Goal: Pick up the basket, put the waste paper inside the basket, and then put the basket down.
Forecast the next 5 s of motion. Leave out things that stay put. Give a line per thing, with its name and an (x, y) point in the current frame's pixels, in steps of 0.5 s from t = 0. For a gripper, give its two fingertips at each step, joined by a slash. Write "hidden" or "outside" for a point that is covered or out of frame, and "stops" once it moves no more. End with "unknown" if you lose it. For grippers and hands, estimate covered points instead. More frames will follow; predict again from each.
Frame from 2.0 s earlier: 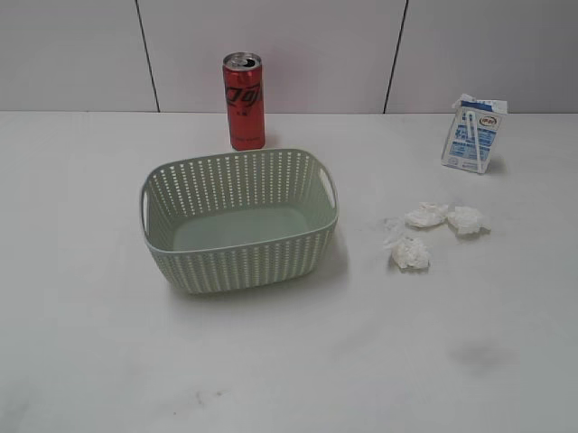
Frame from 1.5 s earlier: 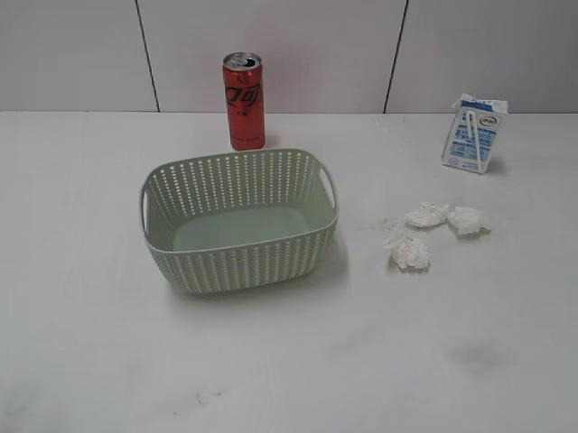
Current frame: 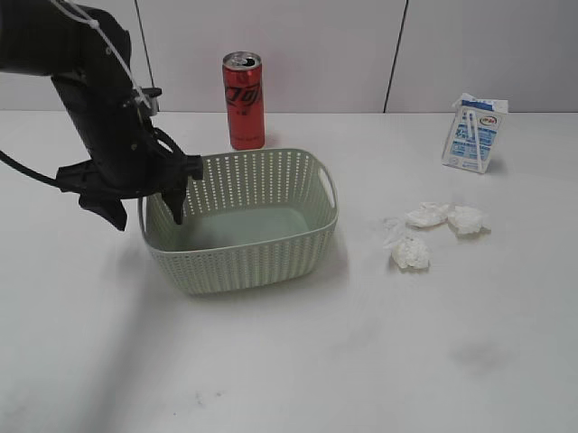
green plastic basket: (239, 221) (238, 221) (236, 214) (269, 203) (278, 200) (260, 201) (250, 218) (257, 212) (264, 206) stops
crumpled white paper: (468, 220) (468, 220) (468, 220) (468, 220) (468, 220) (468, 220) (468, 220) (468, 220) (468, 221) (476, 218) (471, 180)
robot's left gripper: (139, 230)/(189, 226) (156, 248)/(175, 245) (167, 243)/(167, 243) (177, 204)/(177, 204) (197, 250)/(197, 250) (183, 215)/(183, 215) (176, 225)/(176, 225) (187, 216)/(187, 216) stops
robot's right gripper: outside outside outside outside outside outside outside (466, 179)/(511, 175) (448, 212)/(489, 206) (460, 233)/(477, 230) (460, 178)/(465, 178)

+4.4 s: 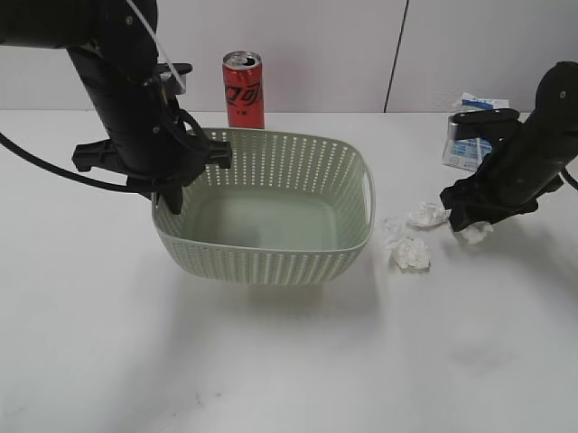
green plastic basket: (264, 206) (264, 205) (266, 203) (264, 206) (261, 210) (260, 211) (261, 210) (261, 210) (262, 208) (255, 208) (247, 208)
crumpled white paper: (474, 229) (482, 190) (362, 162) (305, 232) (295, 263) (294, 264) (294, 264) (294, 263) (295, 261) (289, 261) (283, 260)
crumpled white paper: (427, 215) (427, 215) (427, 215) (427, 215) (427, 215) (428, 216) (435, 207) (404, 186) (305, 193) (297, 199) (290, 205)
robot's left gripper: (188, 215)/(188, 215) (188, 215)/(188, 215) (190, 213)/(190, 213) (189, 214)/(189, 214) (185, 218)/(185, 218) (184, 219)/(184, 219) (185, 219)/(185, 219) (185, 219)/(185, 219) (186, 217)/(186, 217) (186, 217)/(186, 217) (174, 214)/(174, 214)
robot's right gripper: (452, 229)/(482, 224) (471, 214)/(476, 214) (342, 144)/(346, 143) (275, 178)/(320, 158) (385, 126)/(429, 124) (405, 214)/(447, 207) (422, 234)/(439, 232) (402, 123)/(411, 123) (266, 204)/(304, 187) (378, 136)/(426, 122) (392, 242)/(435, 232)

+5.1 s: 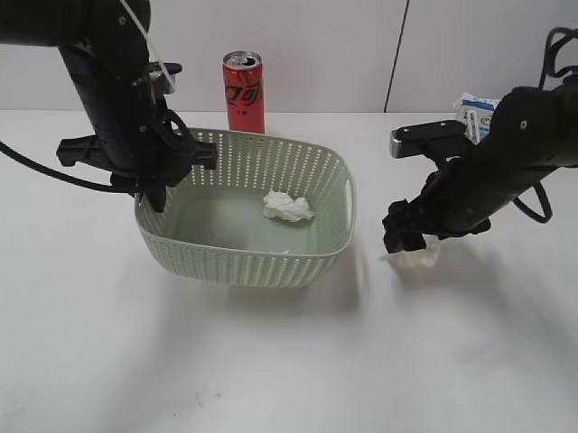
green plastic basket: (246, 207) (250, 201) (253, 197) (257, 200) (265, 198) (276, 193) (286, 196) (297, 218) (301, 217) (296, 217) (295, 217)
crumpled white paper: (282, 260) (284, 254) (288, 251) (293, 251) (301, 247) (312, 240) (320, 238) (322, 251) stops
crumpled white paper: (288, 207) (292, 200) (296, 196) (302, 197) (310, 194) (320, 188) (328, 191) (333, 215) stops
crumpled white paper with a tail: (414, 251) (427, 266) (398, 139) (326, 177) (297, 221) (307, 215) (316, 216) (319, 231) stops
robot's left gripper: (171, 213)/(171, 213) (175, 208)/(175, 208) (180, 205)/(180, 205) (183, 207)/(183, 207) (186, 211)/(186, 211) (199, 210)/(199, 210) (224, 217)/(224, 217) (222, 235)/(234, 233) (181, 222)/(238, 220) (78, 124)/(145, 131) outside/(17, 110)
robot's right gripper: (388, 250)/(430, 240) (404, 267)/(415, 264) (390, 128)/(391, 128) (256, 151)/(290, 133) (361, 109)/(409, 96) (570, 144)/outside outside outside stops

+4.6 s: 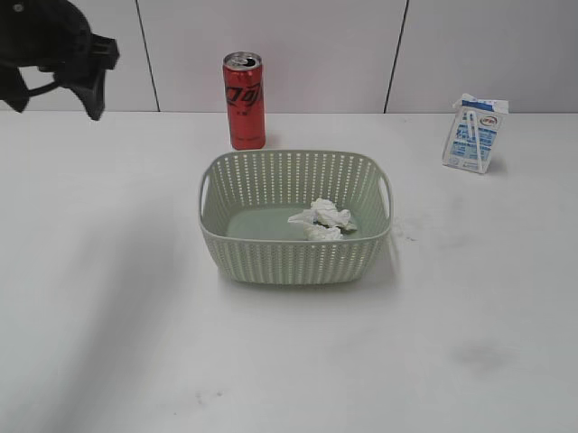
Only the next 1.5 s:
robot's left gripper: (43, 110)/(111, 119) outside outside outside

